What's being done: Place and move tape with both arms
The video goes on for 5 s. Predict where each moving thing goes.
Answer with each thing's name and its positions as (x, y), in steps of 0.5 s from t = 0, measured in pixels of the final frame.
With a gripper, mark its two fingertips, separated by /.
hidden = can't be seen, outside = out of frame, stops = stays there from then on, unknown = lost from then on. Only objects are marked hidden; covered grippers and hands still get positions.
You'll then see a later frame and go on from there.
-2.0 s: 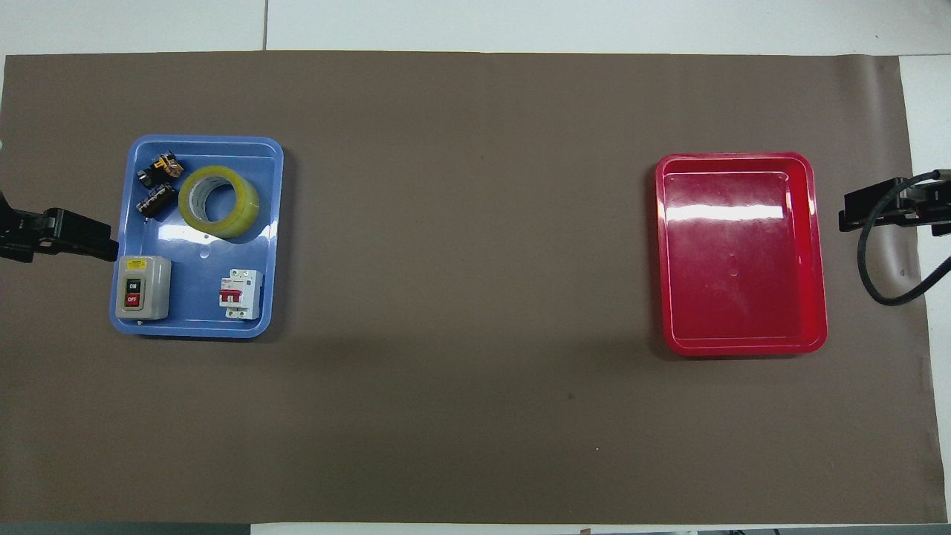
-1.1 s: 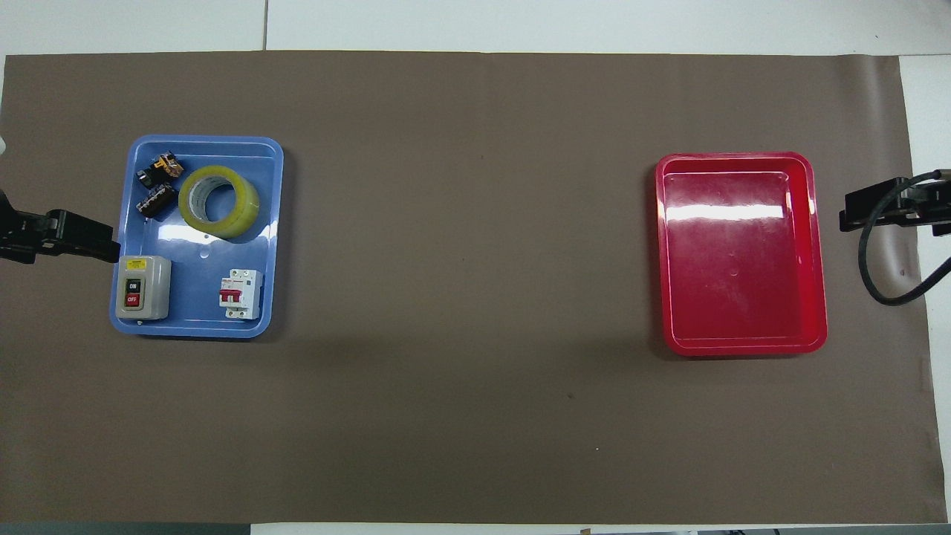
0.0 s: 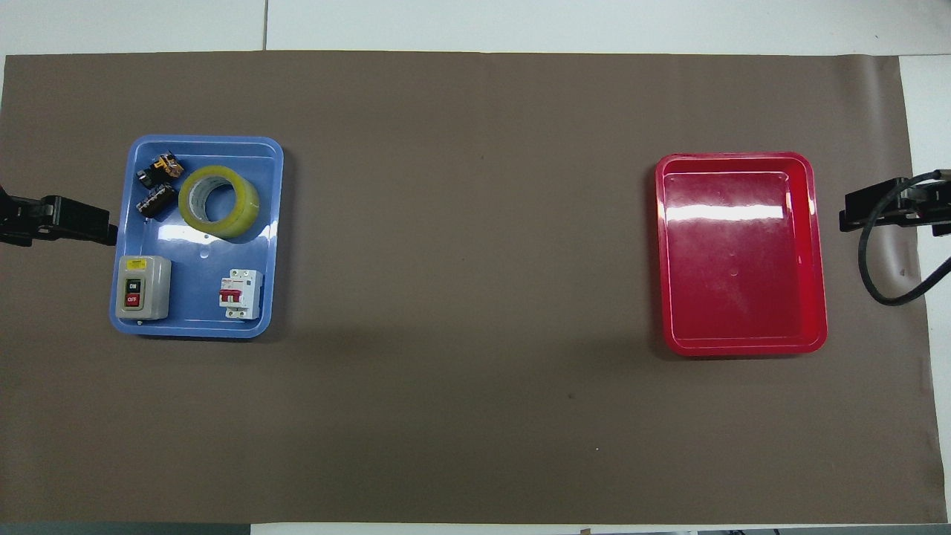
yellow tape roll: (218, 202) (218, 202) (218, 202) (218, 202) (219, 202) (221, 202) (215, 205) (280, 210) (393, 229) (431, 232) (452, 241)
robot's left gripper: (106, 234)/(26, 236) (148, 197)/(78, 200) (190, 197)/(132, 201) (207, 197)/(154, 201) (214, 200)/(169, 205) (200, 203)/(189, 205) (188, 206)/(176, 208) (260, 211)/(248, 214) (373, 233)/(361, 237) (410, 235)/(398, 239) (431, 244)/(420, 247)

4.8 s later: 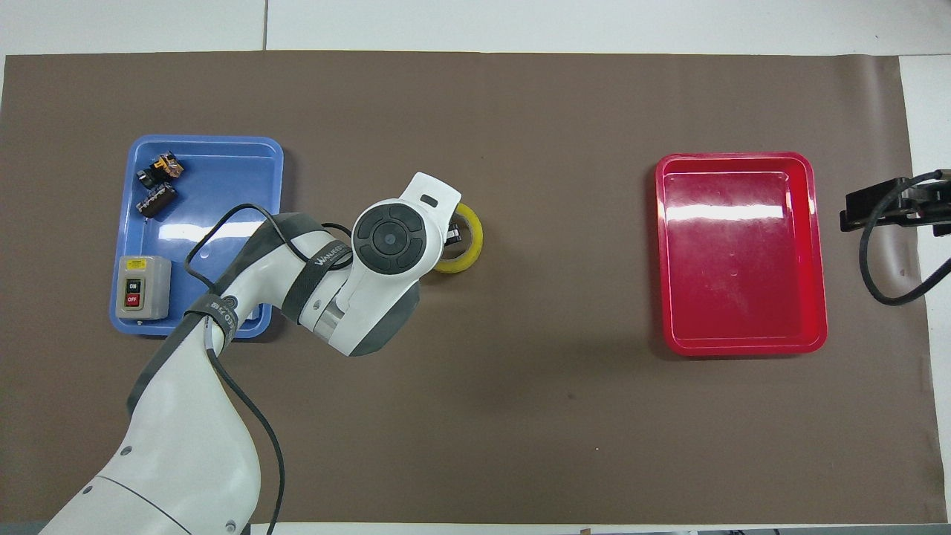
yellow tape roll: (449, 239) (456, 245) (456, 245) (456, 245) (456, 245) (456, 245) (456, 245) (456, 245) (466, 249) (521, 216) (661, 189)
robot's left gripper: (426, 241)/(415, 244) (434, 246)/(422, 250) (444, 228)/(397, 243) (371, 202)/(314, 224) (257, 186)/(194, 204) (153, 208)/(81, 218) (116, 221)/(38, 230) (112, 230)/(34, 237) (107, 238)/(28, 240) stops
robot's right gripper: (936, 225)/(849, 221) (936, 225)/(849, 221) (936, 225)/(849, 221) (912, 224)/(827, 222) (726, 210)/(653, 220) (552, 224)/(490, 227) (513, 232)/(459, 235) (519, 243)/(469, 250) (504, 246)/(485, 249) (534, 212)/(522, 213) (698, 170)/(685, 173)

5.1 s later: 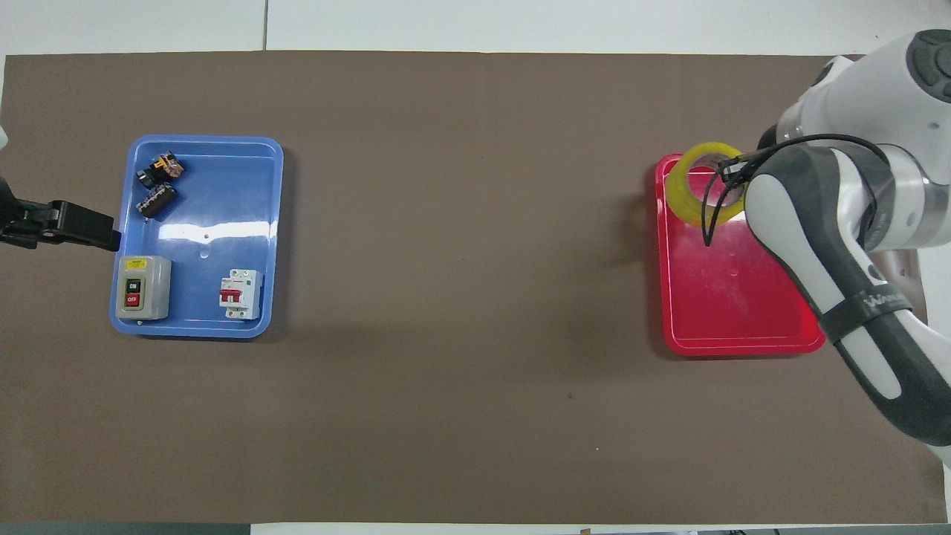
yellow tape roll: (709, 186) (729, 218) (738, 241) stops
robot's right gripper: (744, 178)/(731, 180) (783, 219)/(771, 222) (766, 234)/(754, 237) (775, 231)/(744, 240) (805, 198)/(749, 209) (843, 192)/(774, 192) (942, 227)/(852, 217) (944, 238)/(854, 227) (950, 232)/(856, 225) (944, 228)/(850, 223) (943, 227)/(849, 223)

